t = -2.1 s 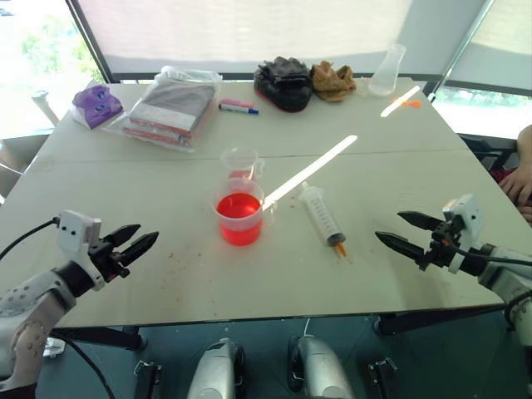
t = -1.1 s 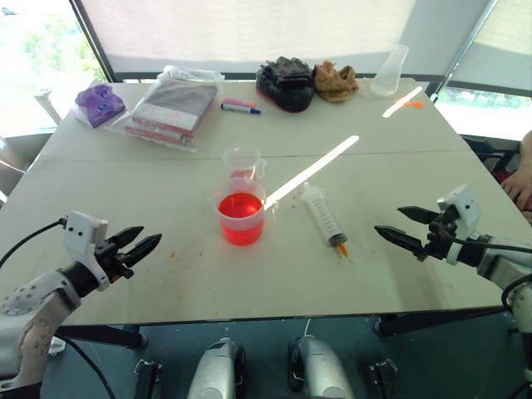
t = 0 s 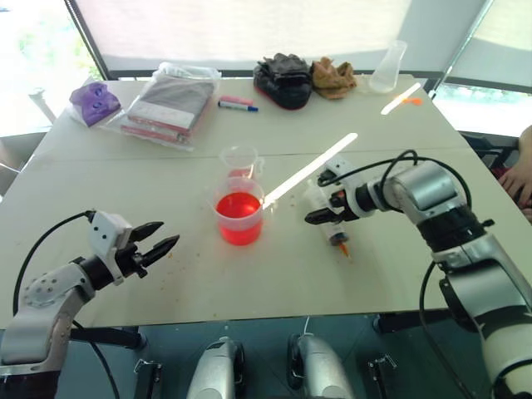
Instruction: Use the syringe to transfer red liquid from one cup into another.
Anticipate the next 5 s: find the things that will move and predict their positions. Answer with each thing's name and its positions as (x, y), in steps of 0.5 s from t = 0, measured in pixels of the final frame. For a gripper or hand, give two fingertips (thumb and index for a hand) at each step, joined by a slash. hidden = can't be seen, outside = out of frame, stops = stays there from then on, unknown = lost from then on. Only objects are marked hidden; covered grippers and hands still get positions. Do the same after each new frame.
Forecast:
clear syringe with orange tip: (322, 218) (322, 218) (326, 216) (324, 165) (296, 73) (248, 113) (232, 147) (227, 162) (227, 166) (230, 176) (233, 175)
left gripper: (180, 235)/(164, 222) (175, 244)/(160, 229) (199, 243)/(186, 225) (208, 246)/(196, 229) (197, 238)/(185, 222) (185, 209)/(171, 194) (169, 128)/(153, 112) (211, 110)/(198, 96) (211, 125)/(200, 109) (224, 136)/(214, 117) (231, 128)/(219, 111)
right gripper: (304, 219)/(327, 202) (301, 210)/(321, 192) (301, 209)/(319, 192) (298, 151)/(315, 139) (270, 46)/(293, 38) (225, 88)/(252, 81) (210, 130)/(236, 118) (205, 148)/(230, 135) (207, 152)/(232, 139) (208, 163)/(232, 149) (212, 162)/(236, 148)
human hand: (499, 182)/(503, 195) (497, 188)/(503, 199) (497, 187)/(504, 196) (503, 186)/(510, 196) (506, 182)/(512, 192) (505, 184)/(511, 193) (507, 187)/(513, 196) (506, 196)/(513, 207) (515, 198)/(523, 209) (488, 127)/(499, 145) outside

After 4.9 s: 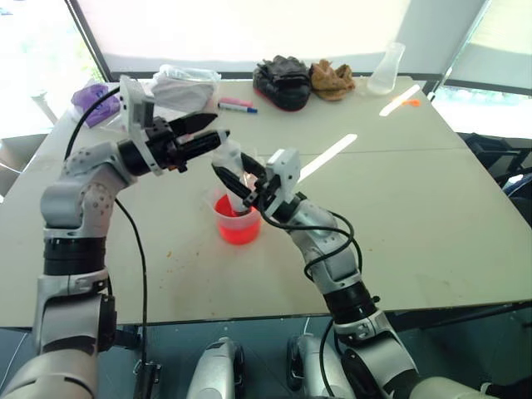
clear syringe with orange tip: (233, 178) (235, 165) (231, 163) (228, 162) (236, 135) (245, 109) (240, 85) (228, 92) (229, 97) (227, 99) (224, 102)
left gripper: (230, 131)/(218, 115) (234, 115)/(222, 97) (222, 118)/(210, 101) (208, 126)/(195, 108) (197, 124)/(183, 109) (187, 123)/(170, 109) (170, 108)/(151, 96) (172, 72)/(152, 61) (202, 32)/(184, 21) (210, 39)/(193, 27) (212, 44)/(196, 28)
right gripper: (211, 164)/(234, 150) (215, 155)/(240, 144) (212, 156)/(237, 144) (209, 157)/(233, 145) (217, 127)/(243, 118) (225, 98)/(253, 91) (220, 73)/(247, 69) (209, 80)/(233, 73) (210, 84)/(233, 76) (208, 86)/(231, 78) (205, 88)/(228, 79)

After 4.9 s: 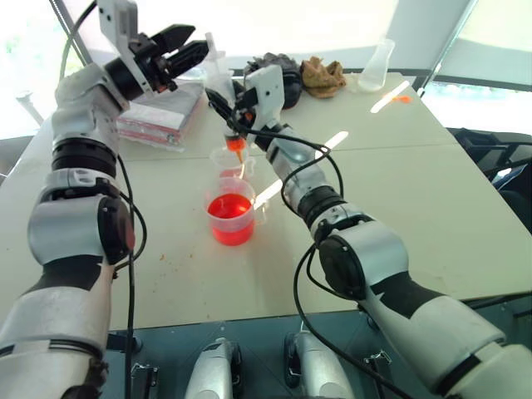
clear syringe with orange tip: (224, 101) (224, 103) (224, 106) (218, 103) (214, 100) (217, 105) (219, 109) (217, 107) (307, 151) (340, 199) (324, 224)
left gripper: (211, 42)/(195, 27) (214, 51)/(197, 33) (221, 65)/(207, 48) (208, 66)/(194, 51) (195, 53)/(181, 40) (201, 58)/(188, 42) (207, 66)/(193, 48) (198, 60)/(183, 45) (172, 144)/(153, 131) (163, 186)/(142, 175) (168, 195)/(146, 186)
right gripper: (205, 88)/(228, 79) (204, 87)/(227, 78) (205, 90)/(228, 80) (198, 85)/(221, 76) (192, 81)/(216, 73) (195, 85)/(219, 76) (197, 88)/(220, 78) (194, 86)/(219, 76) (286, 136)/(305, 128) (319, 182)/(337, 175) (309, 204)/(327, 198)

